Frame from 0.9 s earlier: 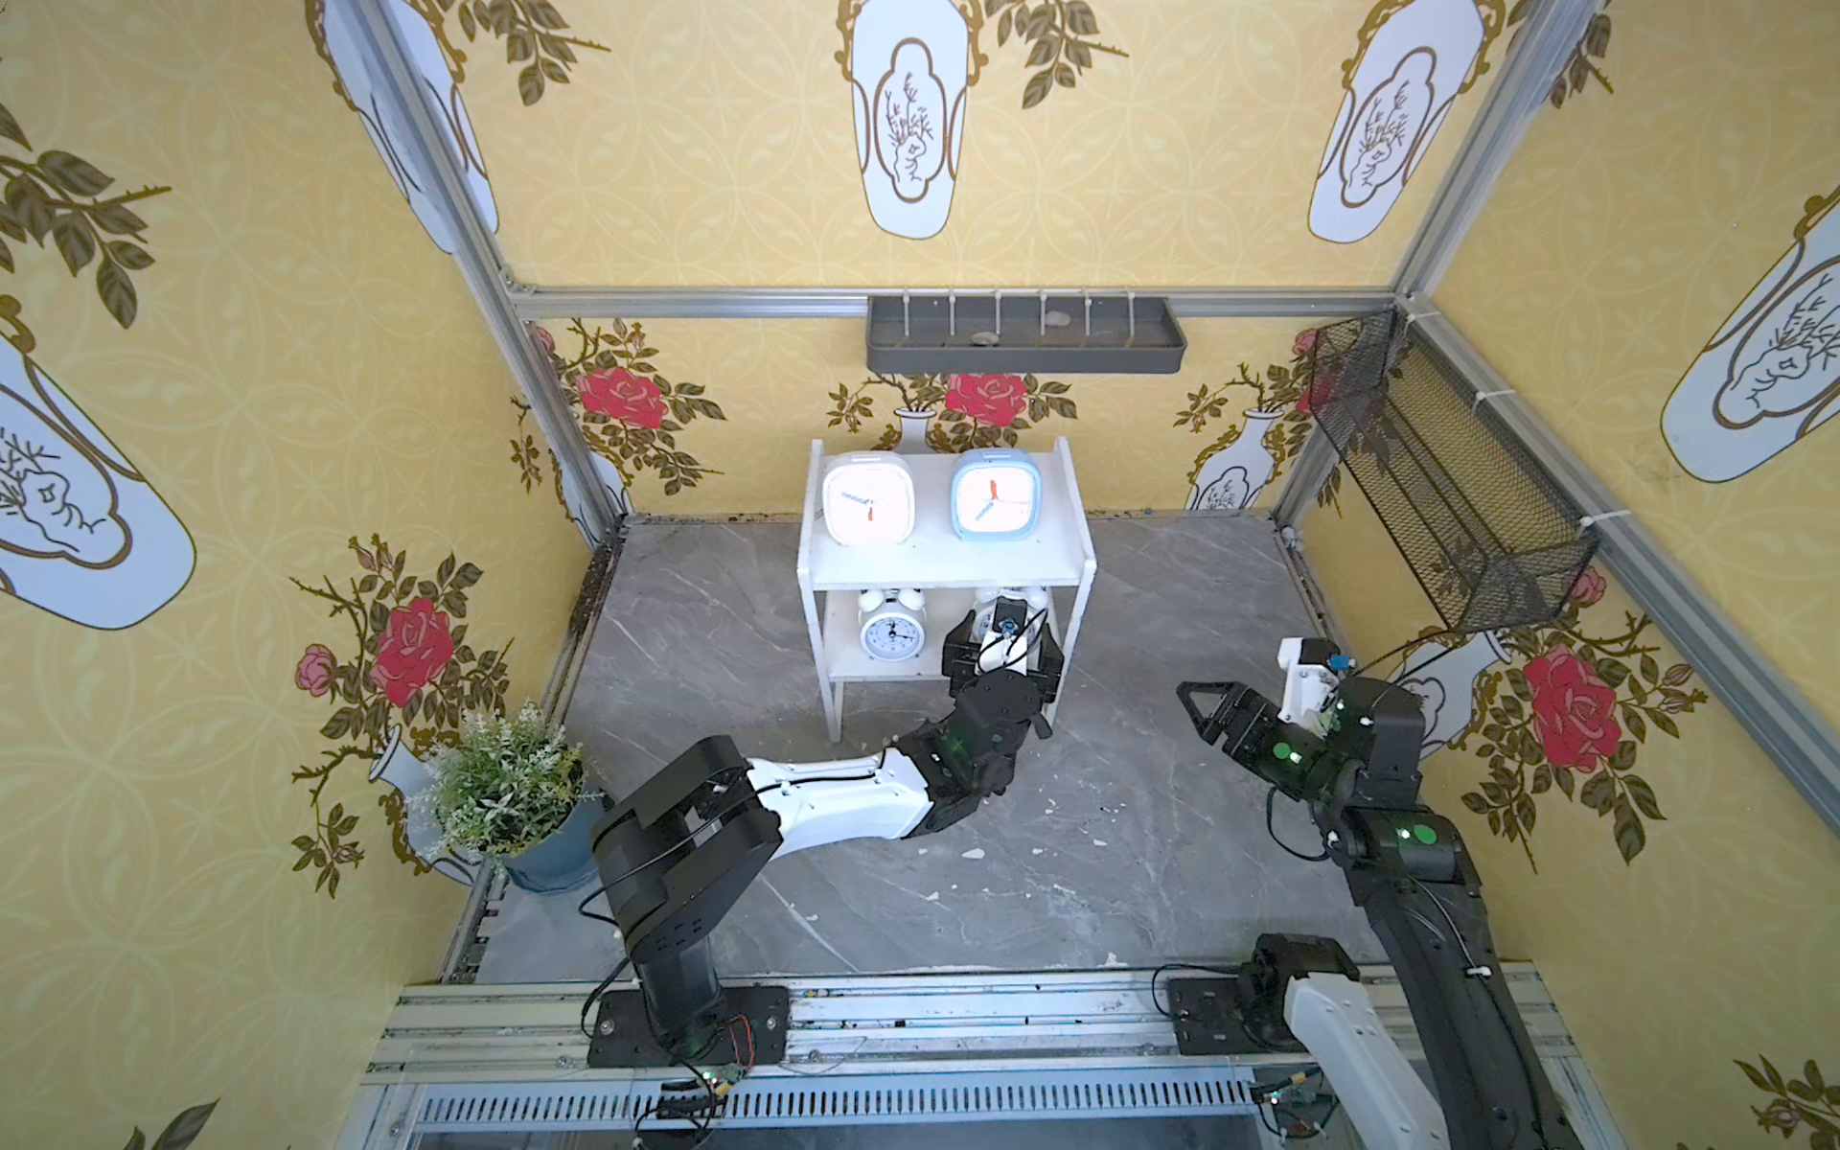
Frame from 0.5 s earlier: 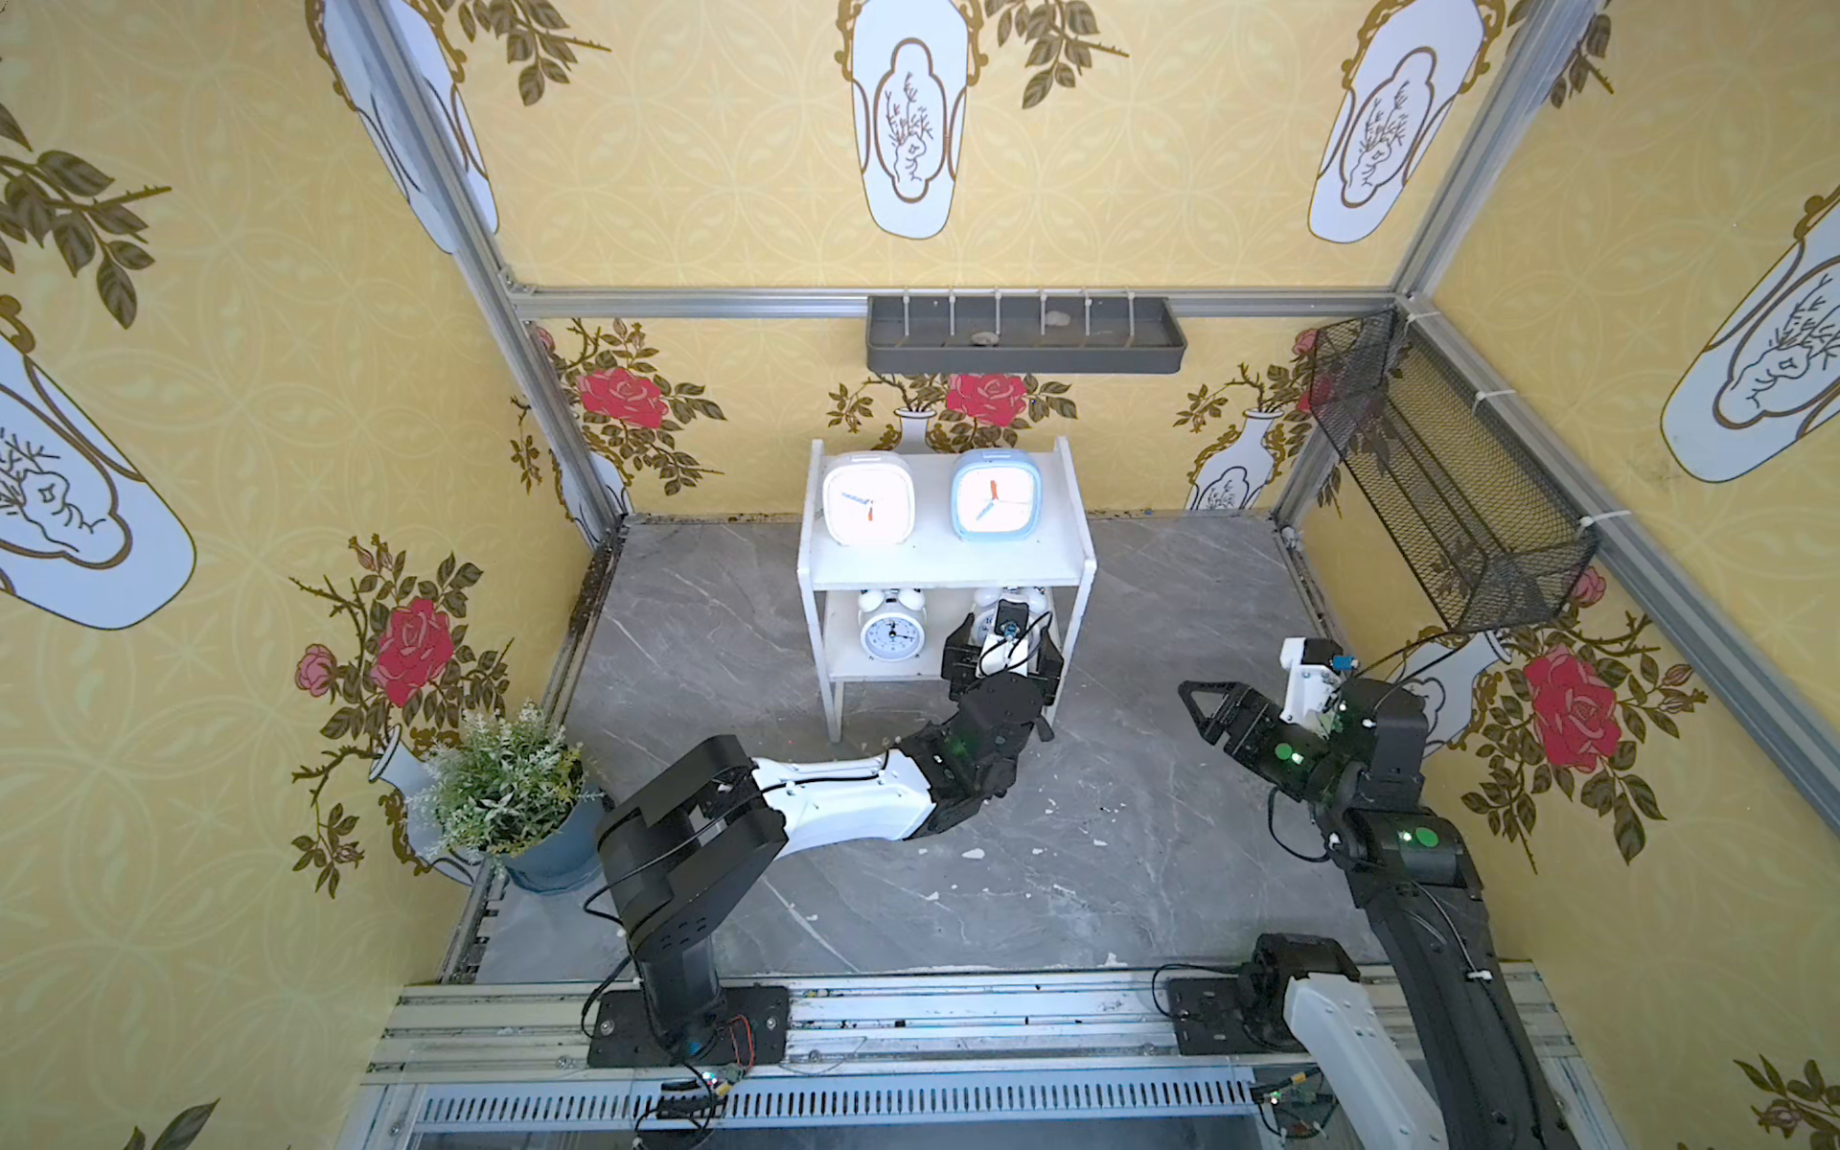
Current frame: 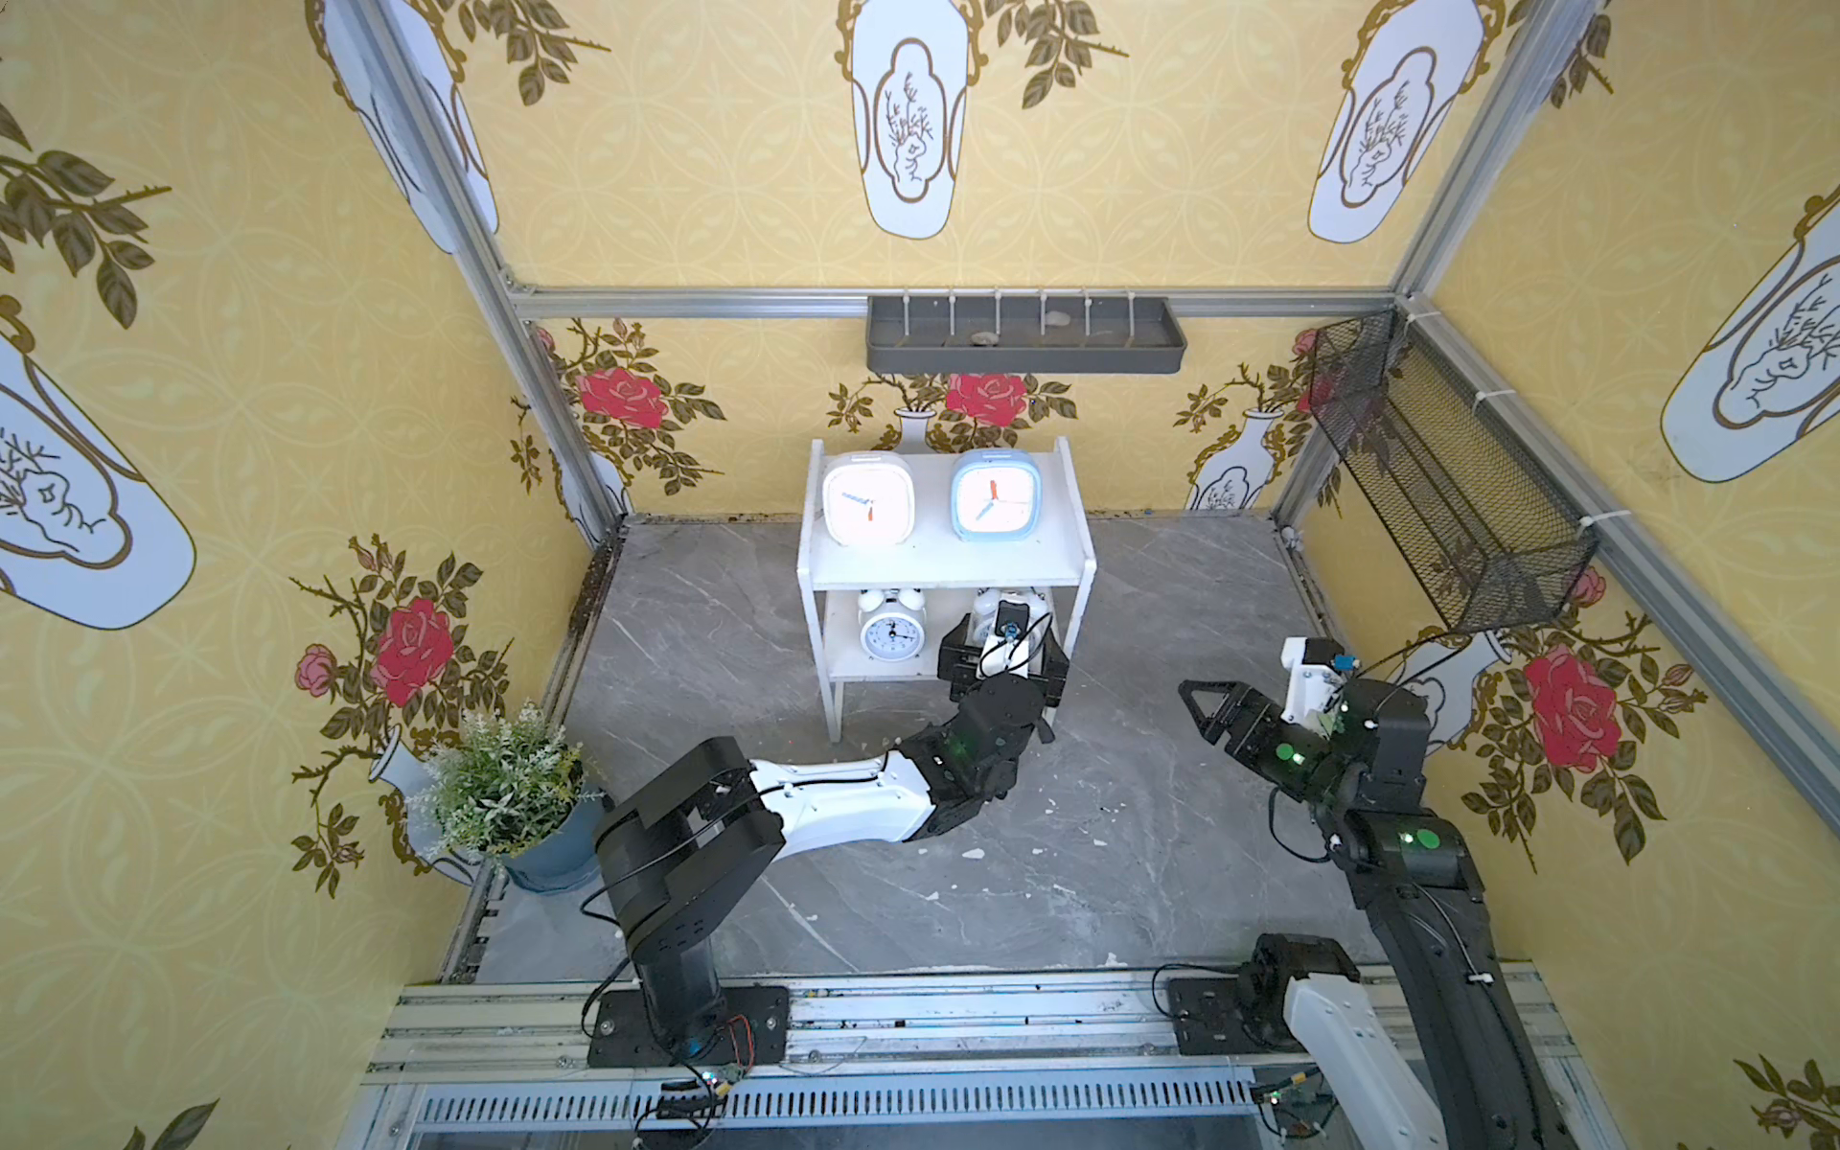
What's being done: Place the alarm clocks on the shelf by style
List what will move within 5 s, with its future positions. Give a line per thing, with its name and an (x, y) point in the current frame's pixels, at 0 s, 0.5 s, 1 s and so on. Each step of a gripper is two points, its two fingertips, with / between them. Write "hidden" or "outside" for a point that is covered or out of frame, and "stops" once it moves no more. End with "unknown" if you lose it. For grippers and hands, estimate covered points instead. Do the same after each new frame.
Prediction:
robot's left gripper: (971, 616)/(1047, 630) (972, 616)/(1046, 630) (976, 609)/(1045, 621) (973, 609)/(1040, 617) (967, 618)/(1044, 627) (959, 629)/(1040, 639) (945, 658)/(1027, 670) (816, 700)/(911, 691) (562, 724)/(656, 674) (619, 724)/(697, 694) (614, 672)/(694, 647)
robot's right gripper: (1183, 685)/(1220, 710) (1182, 684)/(1219, 709) (1183, 684)/(1219, 708) (1183, 683)/(1220, 707) (1184, 680)/(1221, 704) (1185, 679)/(1224, 704) (1185, 679)/(1224, 705) (1195, 671)/(1241, 698) (1243, 658)/(1302, 697) (1283, 743)/(1346, 797) (1254, 700)/(1322, 735)

